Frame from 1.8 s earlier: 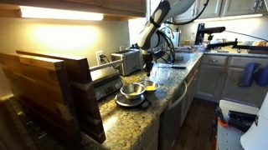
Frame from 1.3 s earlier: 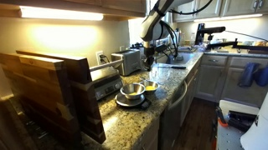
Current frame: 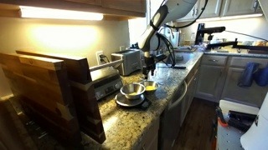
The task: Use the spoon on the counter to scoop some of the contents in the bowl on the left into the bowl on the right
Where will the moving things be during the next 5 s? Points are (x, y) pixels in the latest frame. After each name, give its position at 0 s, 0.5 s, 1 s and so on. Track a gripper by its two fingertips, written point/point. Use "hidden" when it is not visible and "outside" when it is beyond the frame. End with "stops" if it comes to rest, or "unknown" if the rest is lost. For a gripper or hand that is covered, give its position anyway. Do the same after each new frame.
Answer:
metal spoon: (149, 81) (149, 81) (149, 81) (149, 81) (149, 81) (149, 80) (147, 77) (147, 73) (147, 73) (147, 74) (151, 75)
gripper: (152, 75)/(147, 79) (152, 77)/(147, 80) (152, 79)/(148, 82) (151, 80)/(148, 82) (149, 81)/(149, 81) (149, 81)/(149, 81) (147, 77)/(147, 77) (147, 73)/(147, 73) (147, 73)/(147, 73) (147, 74)/(147, 74) (150, 74)/(150, 74)

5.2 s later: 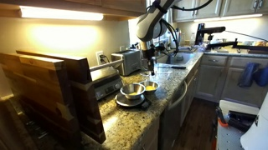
metal spoon: (153, 75) (157, 77) (159, 78) (158, 76) (159, 73) (159, 73) (157, 76) (155, 76) stops
gripper: (153, 74)/(153, 75) (157, 77)/(158, 78) (157, 78)/(158, 78) (155, 76)/(156, 77) (159, 73)/(159, 74) (159, 74)/(159, 75) (159, 77)/(159, 77) (154, 75)/(154, 75) (154, 73)/(155, 73) (156, 73)/(156, 73) (155, 75)/(156, 75)

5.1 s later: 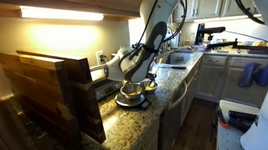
metal spoon: (154, 76) (152, 78) (149, 79) (149, 81) (149, 80) (150, 77) (151, 74) (151, 71) (148, 70) (146, 76) (145, 79)
gripper: (155, 76)/(155, 76) (153, 78)/(154, 78) (151, 79)/(151, 79) (148, 81)/(149, 81) (148, 81)/(149, 82) (150, 78)/(150, 78) (152, 75)/(152, 75) (151, 71)/(152, 71) (148, 71)/(148, 71) (147, 76)/(147, 76) (145, 78)/(146, 79)

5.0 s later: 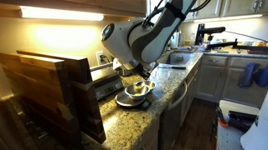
metal spoon: (145, 79) (142, 81) (140, 82) (142, 80) hidden hidden hidden (144, 71) (149, 66) (152, 64) (150, 68)
gripper: (145, 78)/(146, 79) (140, 78)/(141, 79) (135, 75)/(136, 76) (139, 72)/(140, 73) (140, 70)/(141, 71) (143, 71)/(144, 72) (143, 69)/(144, 70) (146, 66)/(146, 66) (150, 63)/(151, 64) (153, 63)/(154, 64) (151, 65)/(151, 66)

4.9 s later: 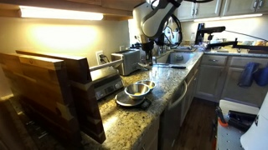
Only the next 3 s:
metal spoon: (150, 67) (149, 69) (149, 72) (150, 77) (151, 80) stops
gripper: (151, 65)/(151, 65) (149, 68)/(149, 68) (149, 71)/(149, 72) (150, 76)/(150, 76) (150, 79)/(150, 79) (152, 81)/(151, 81) (151, 76)/(149, 79)

